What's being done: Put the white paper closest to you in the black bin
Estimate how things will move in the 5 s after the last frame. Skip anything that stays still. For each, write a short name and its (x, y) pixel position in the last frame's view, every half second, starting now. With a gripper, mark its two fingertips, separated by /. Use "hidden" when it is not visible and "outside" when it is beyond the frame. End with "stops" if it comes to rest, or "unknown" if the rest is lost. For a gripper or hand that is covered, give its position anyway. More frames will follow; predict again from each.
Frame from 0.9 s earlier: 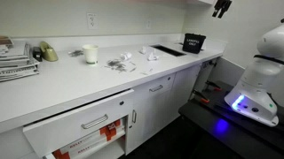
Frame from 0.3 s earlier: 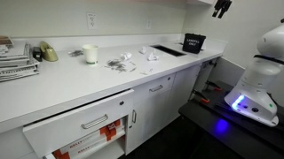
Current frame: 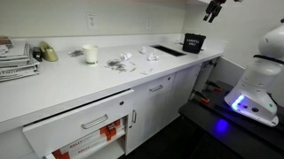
crumpled white paper: (153, 56) (153, 56) (153, 56) (153, 56) (153, 56) (153, 56) (154, 56) (154, 54) (161, 47) (175, 36) (186, 29)
gripper: (210, 22)/(205, 20) (189, 32)/(184, 31) (175, 42)/(169, 42) (167, 48)/(160, 47) (165, 50)/(158, 49) (159, 51)/(151, 50) (157, 55)/(151, 55) (154, 55)/(153, 55) (160, 47)/(160, 47) (175, 35)/(175, 35) (184, 29)/(183, 29)

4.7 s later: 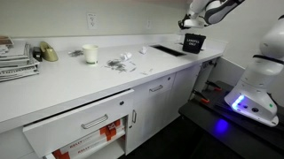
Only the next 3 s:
crumpled white paper: (183, 31) (188, 27) (193, 24) (194, 27) (194, 31) hidden hidden
gripper: (182, 31)/(181, 31) (184, 28)/(184, 28) (195, 23)/(194, 23) (197, 27)/(197, 27) (195, 31)/(194, 31) (200, 29)/(193, 28) (205, 25)/(195, 25)

